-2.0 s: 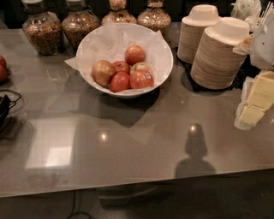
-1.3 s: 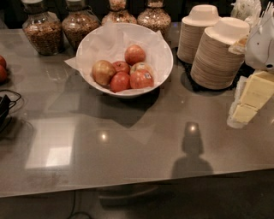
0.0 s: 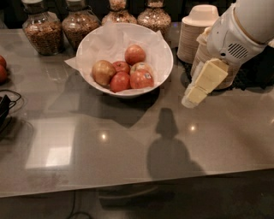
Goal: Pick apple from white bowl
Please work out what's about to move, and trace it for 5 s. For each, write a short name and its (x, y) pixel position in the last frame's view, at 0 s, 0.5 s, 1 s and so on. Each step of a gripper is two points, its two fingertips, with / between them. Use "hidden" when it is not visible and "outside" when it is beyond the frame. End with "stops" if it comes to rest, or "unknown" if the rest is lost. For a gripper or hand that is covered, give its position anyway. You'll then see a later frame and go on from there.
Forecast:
robot gripper with yellow fingers: (188, 104)/(198, 44) (172, 92)/(192, 43) (161, 84)/(182, 43) (148, 83)/(170, 47) (137, 84)/(160, 52) (128, 88)/(151, 57) (122, 92)/(145, 61) (123, 92)/(145, 61) (130, 80)/(152, 52) (136, 67)/(159, 43) (135, 65)/(157, 41)

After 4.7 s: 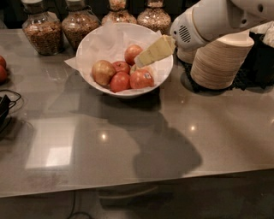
robot gripper with yellow fingers: (138, 63)/(162, 40) (133, 66)/(155, 42) (127, 69)/(147, 44) (124, 75)/(144, 48) (123, 80)/(143, 51) (125, 84)/(146, 52) (134, 89)/(152, 53) (141, 95)/(150, 47) (138, 91)/(143, 39) (132, 84)/(134, 29) (127, 76)/(125, 18)

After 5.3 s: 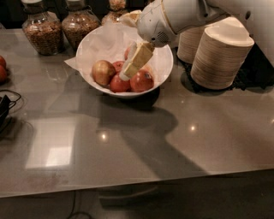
robot gripper with yellow fingers: (124, 77)/(120, 19) (116, 73)/(112, 29) (115, 73)/(109, 33) (116, 78)/(109, 37) (113, 80)/(107, 40) (109, 77)/(103, 39) (106, 76)/(98, 40) (108, 83)/(99, 49) (107, 86)/(99, 54) (105, 84)/(99, 57) (103, 83)/(98, 59)

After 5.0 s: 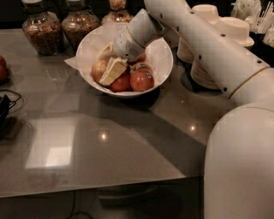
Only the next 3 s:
yellow-red apple: (103, 72) (103, 72) (104, 72) (107, 63) (110, 53) (119, 56) (131, 57)
robot gripper with yellow fingers: (103, 83)/(98, 59) (103, 83)/(98, 59) (104, 83)/(98, 59) (107, 75)/(102, 49) (113, 67)/(106, 38) (122, 71)/(114, 40) (134, 73)/(122, 38)

